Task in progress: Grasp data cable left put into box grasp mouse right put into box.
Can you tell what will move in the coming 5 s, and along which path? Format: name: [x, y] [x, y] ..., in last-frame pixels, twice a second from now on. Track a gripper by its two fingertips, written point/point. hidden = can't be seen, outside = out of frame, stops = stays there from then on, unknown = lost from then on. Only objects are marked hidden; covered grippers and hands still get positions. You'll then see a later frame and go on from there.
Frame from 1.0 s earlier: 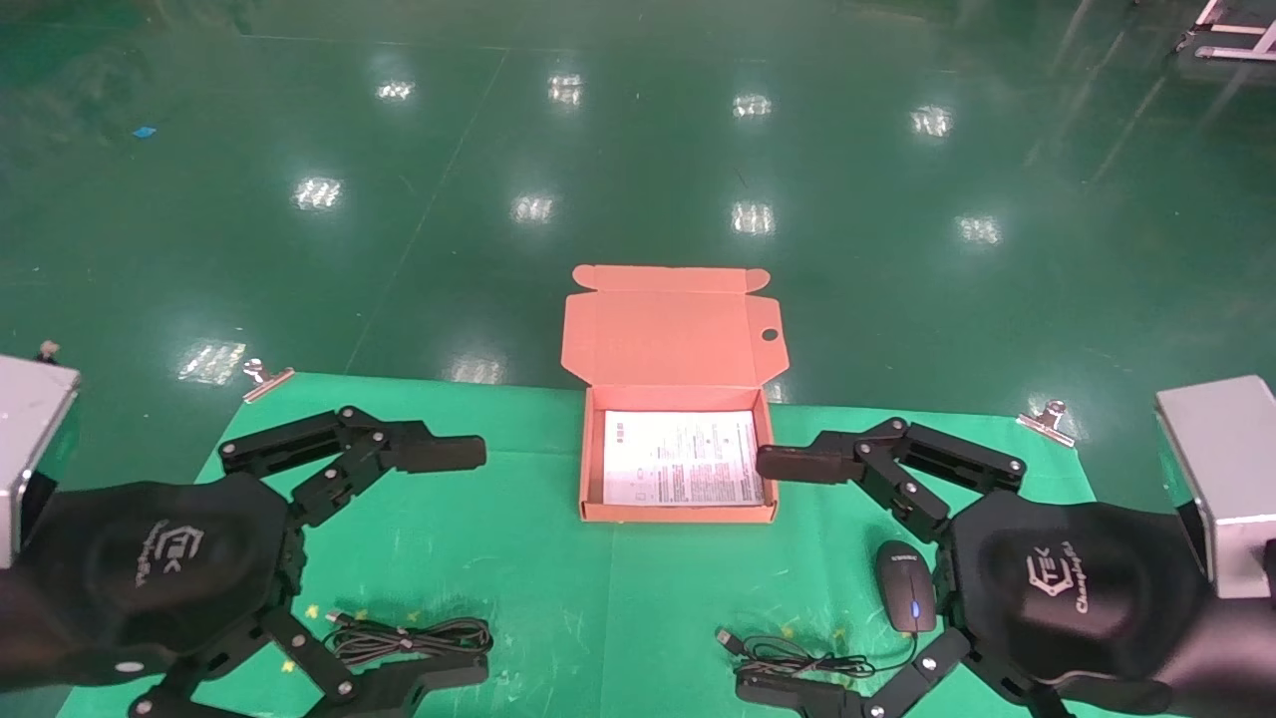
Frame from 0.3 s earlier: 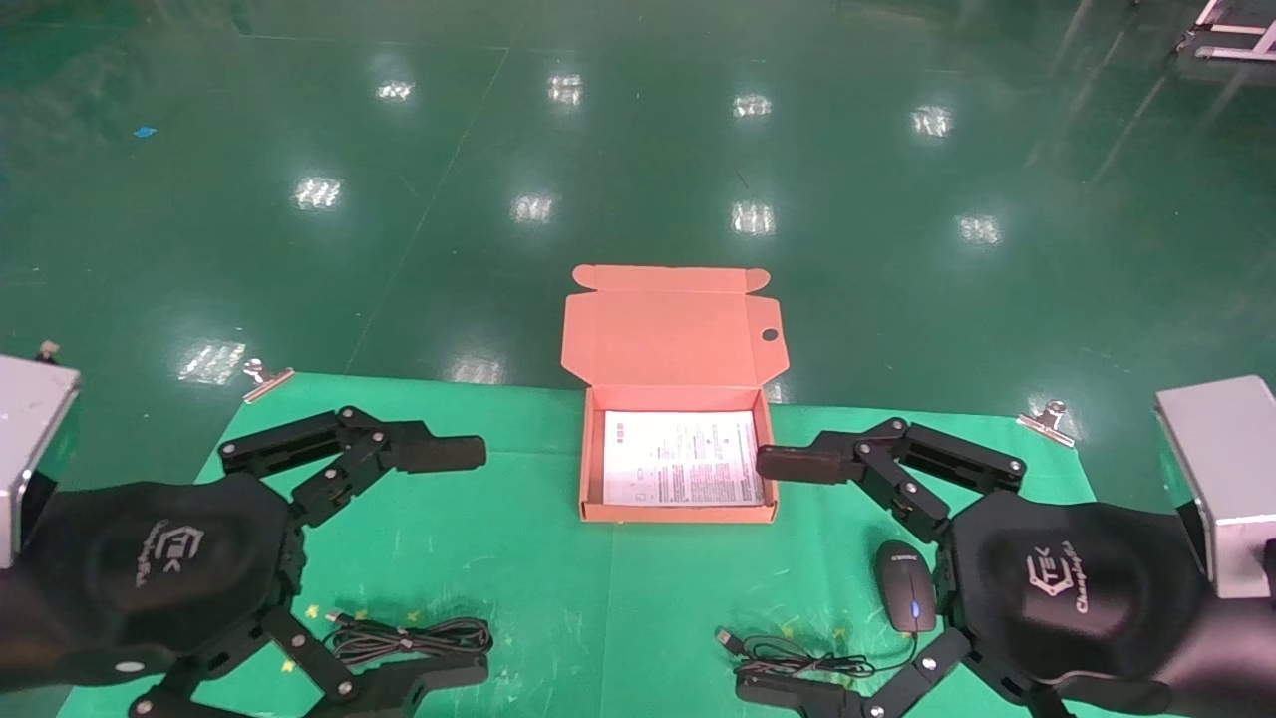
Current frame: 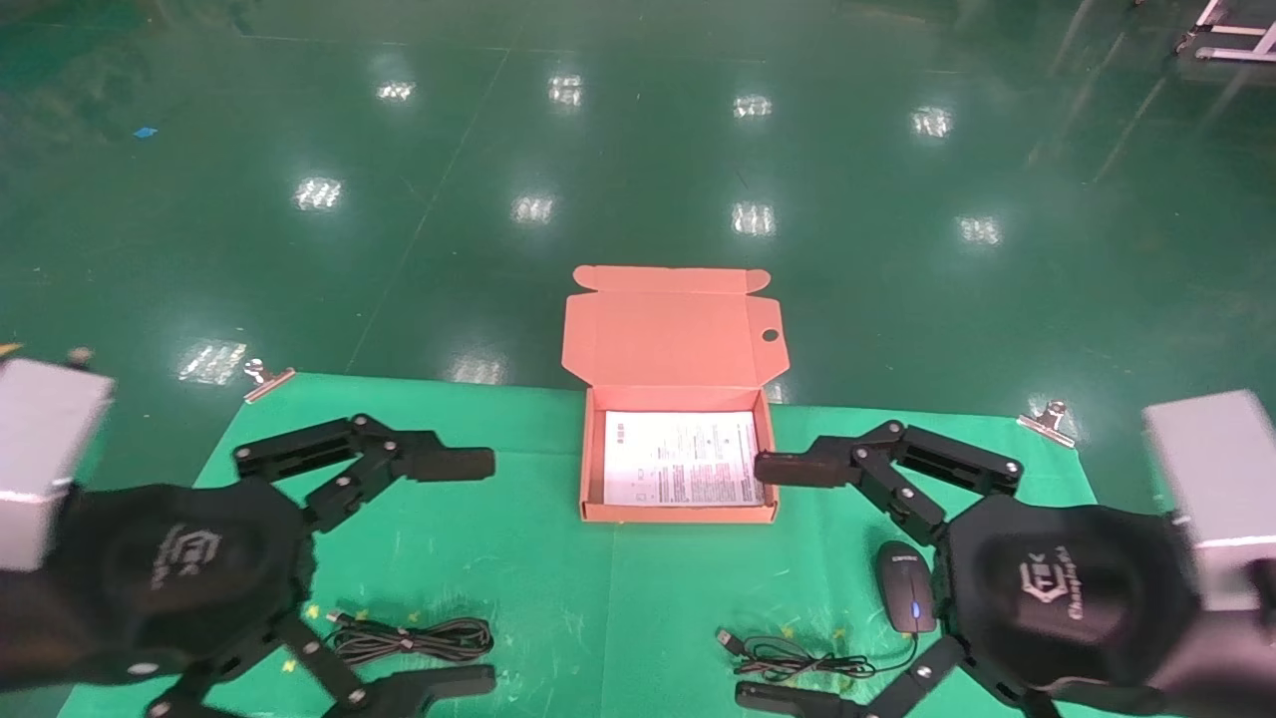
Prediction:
black bundled data cable: [409, 638] [409, 638] [409, 638] [409, 638] [409, 638] [409, 638] [409, 638] [409, 634] [408, 624] [384, 592] [381, 467]
black wired mouse: [905, 586] [905, 586] [905, 586] [905, 586] [905, 586] [905, 586] [905, 586] [905, 583] [905, 580] [915, 562] [884, 449]
robot's left gripper: [481, 655]/[484, 490] [488, 690]/[504, 557] [404, 706]/[434, 603] [390, 686]/[413, 597] [405, 686]/[414, 605] [401, 675]/[407, 598] [401, 669]/[406, 598] [405, 658]/[409, 610] [408, 644]/[410, 624] [379, 611]/[380, 602] [368, 479]/[369, 470]
robot's right gripper: [766, 664]/[772, 500] [786, 655]/[765, 526] [843, 653]/[797, 562] [852, 672]/[809, 590] [832, 696]/[807, 613] [829, 669]/[813, 591] [829, 654]/[816, 580] [823, 645]/[813, 592] [817, 631]/[813, 608] [828, 591]/[827, 586] [866, 391]/[867, 386]

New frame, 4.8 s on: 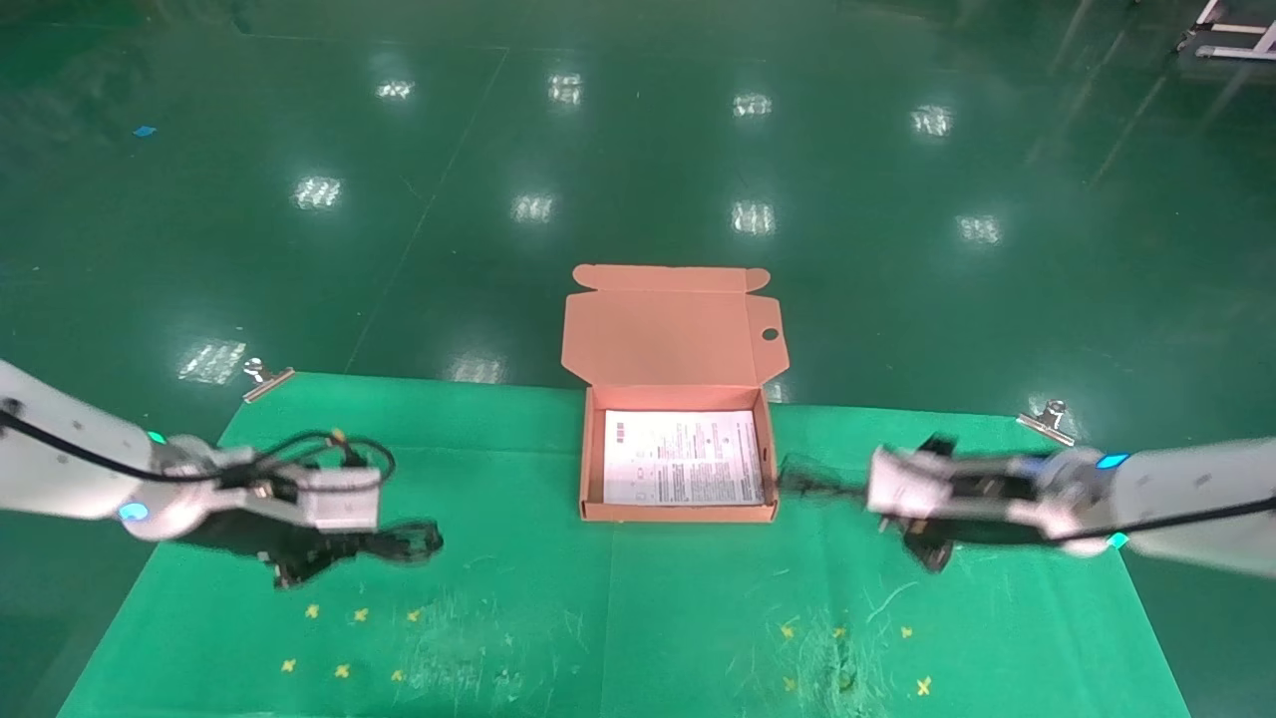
black bundled data cable: [359, 548] [415, 345] [476, 260] [470, 263] [413, 320] [392, 330] [391, 331] [451, 350] [572, 387] [626, 414] [660, 437]
black wired mouse: [929, 538] [815, 315] [714, 265] [671, 286] [668, 351] [644, 436] [656, 475] [663, 484] [686, 485] stops
robot's left gripper: [361, 548]/[363, 538] [409, 366]/[409, 357] [483, 256]/[482, 246] [483, 263]/[482, 254] [411, 327]/[411, 318] [383, 341]/[382, 332] [382, 341]/[382, 332] [438, 357]/[438, 348] [568, 390]/[569, 382] [640, 424]/[641, 417] [666, 442]/[667, 433]
robot's right gripper: [860, 491]/[861, 487] [802, 235]/[804, 230] [675, 111]/[677, 106] [661, 131]/[663, 126] [635, 243]/[636, 239] [612, 341]/[613, 337] [640, 392]/[642, 388] [661, 404]/[664, 399] [738, 381]/[746, 362] [818, 350]/[843, 301] [835, 348]/[869, 279]

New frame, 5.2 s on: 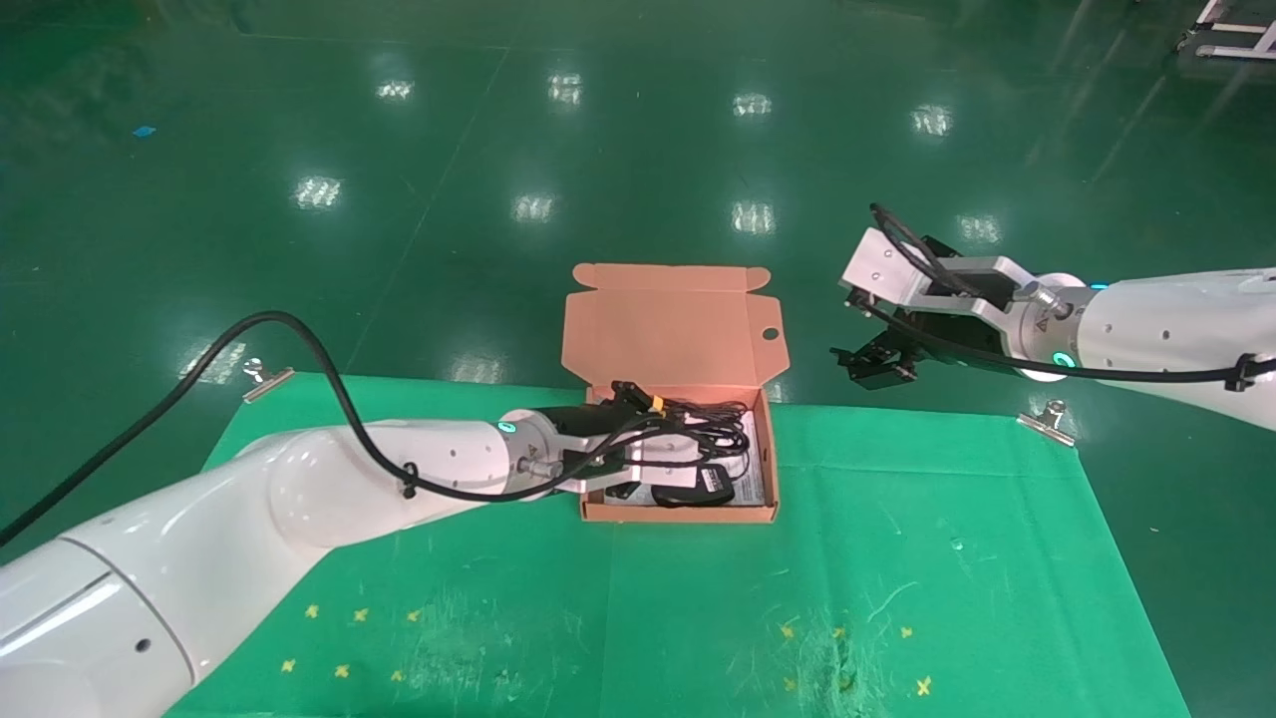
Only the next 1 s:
robot's left gripper: [664, 444]/[666, 434] [646, 412]/[648, 384] [632, 406]/[623, 348]
robot's right gripper: [835, 349]/[871, 278] [844, 307]/[881, 232] [844, 312]/[880, 235]

